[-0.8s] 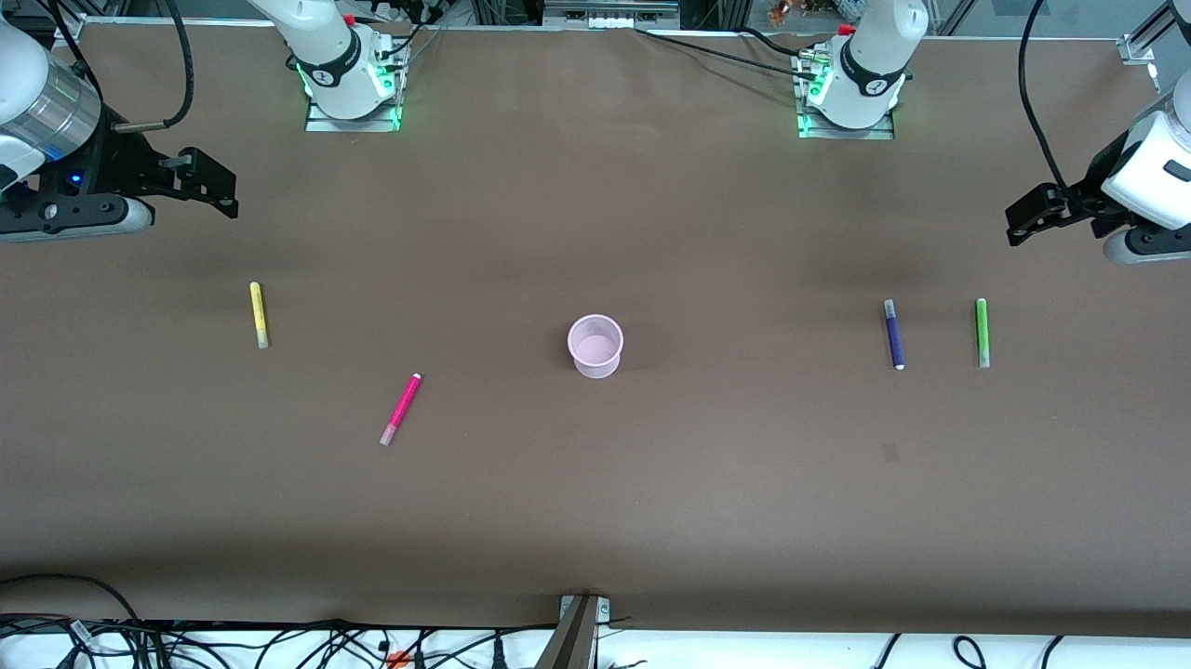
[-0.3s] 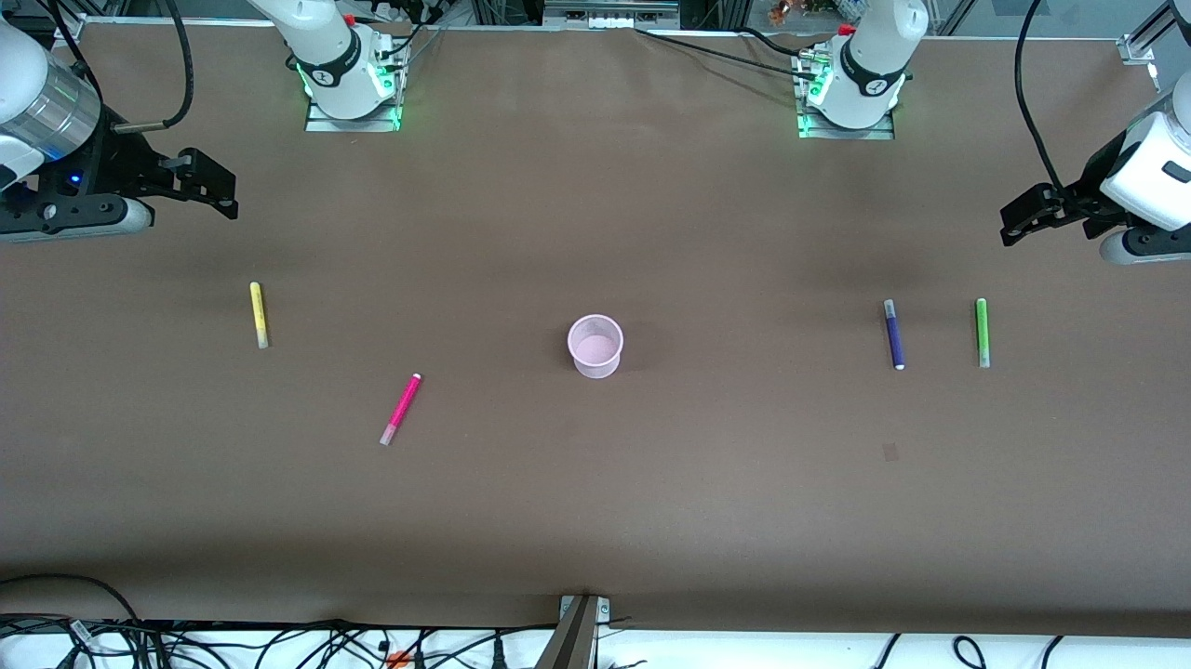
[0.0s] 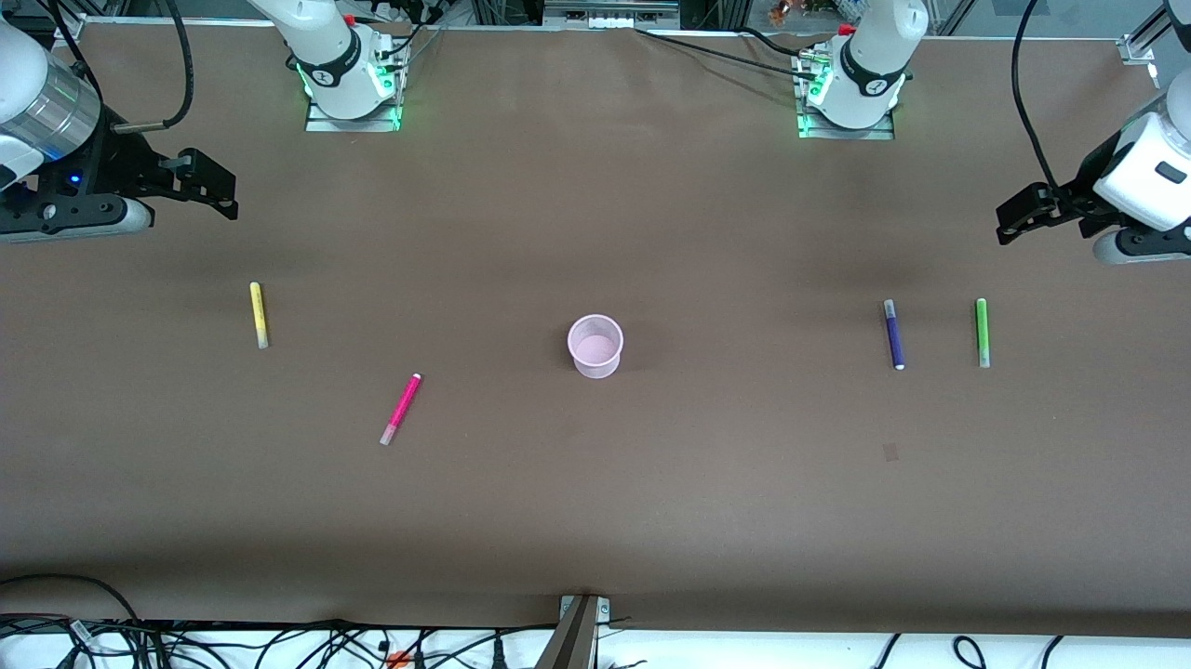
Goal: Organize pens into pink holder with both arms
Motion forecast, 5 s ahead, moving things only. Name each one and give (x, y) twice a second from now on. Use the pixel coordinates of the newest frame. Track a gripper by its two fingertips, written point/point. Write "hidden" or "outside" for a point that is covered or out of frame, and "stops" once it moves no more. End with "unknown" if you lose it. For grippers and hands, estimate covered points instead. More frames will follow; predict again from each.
purple pen: (893, 334) (893, 334) (893, 334) (893, 334) (893, 334) (893, 334) (856, 336) (787, 339) (711, 340) (631, 339) (582, 338)
robot's left gripper: (1001, 236)/(1077, 230) (952, 244)/(1019, 241) (924, 331)/(979, 338) (884, 350)/(934, 358) (876, 348)/(916, 354) (887, 350)/(896, 351) (882, 345)/(892, 348) (801, 344)/(810, 349) (703, 351)/(709, 357) (614, 345)/(619, 354) (563, 345)/(568, 354)
robot's right gripper: (155, 220)/(231, 213) (155, 221)/(231, 214) (155, 235)/(231, 227) (160, 248)/(236, 240) (158, 243)/(234, 234) (225, 284)/(289, 277) (330, 358)/(383, 362) (378, 378)/(421, 387) (394, 384)/(425, 392) (408, 389)/(419, 392) (398, 374)/(408, 377)

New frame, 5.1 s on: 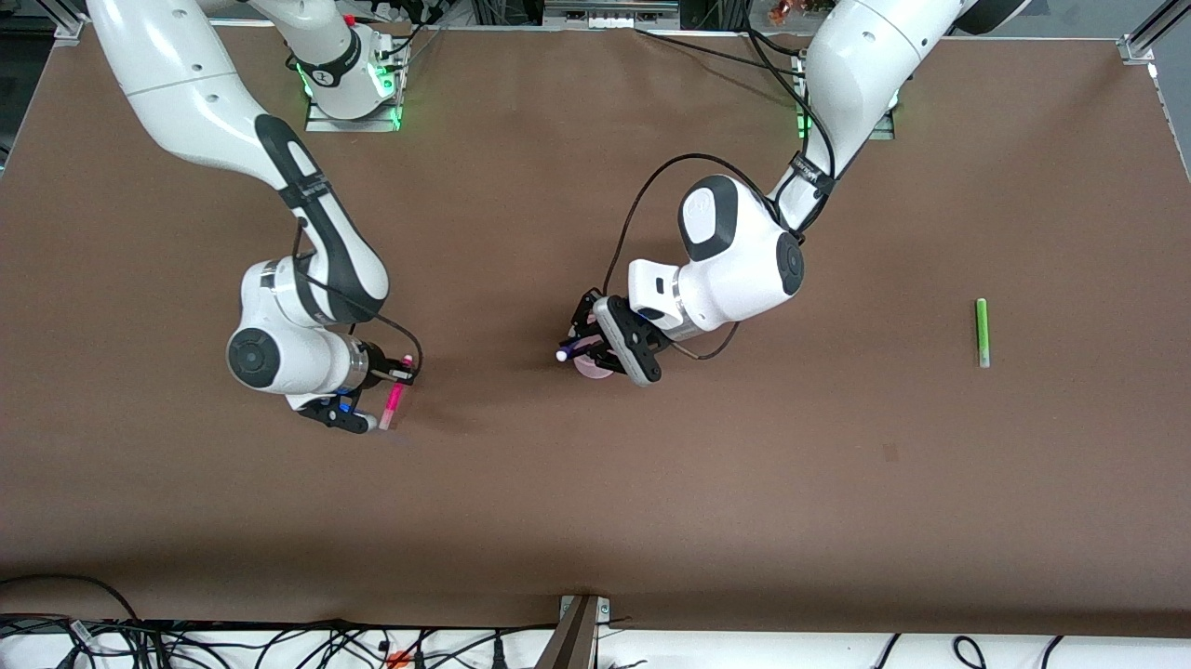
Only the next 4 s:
purple pen: (577, 338) (588, 346) (590, 347) stops
pink pen: (396, 394) (391, 353) (423, 326) (528, 311) (591, 308) (601, 321) (603, 329) stops
robot's left gripper: (562, 344)/(567, 353) (562, 325)/(582, 360) (653, 273)/(678, 319) (786, 241)/(830, 279) (879, 276)/(948, 306) (930, 284)/(1016, 297) (982, 295)/(1061, 291) (988, 239)/(1064, 232) (978, 240)/(1054, 233)
robot's right gripper: (399, 368)/(409, 371) (398, 321)/(407, 325) (428, 297)/(436, 304) (543, 277)/(549, 287) (620, 276)/(626, 287) (614, 297)/(619, 308) (619, 304)/(624, 317) (573, 315)/(598, 351) (446, 310)/(492, 332)

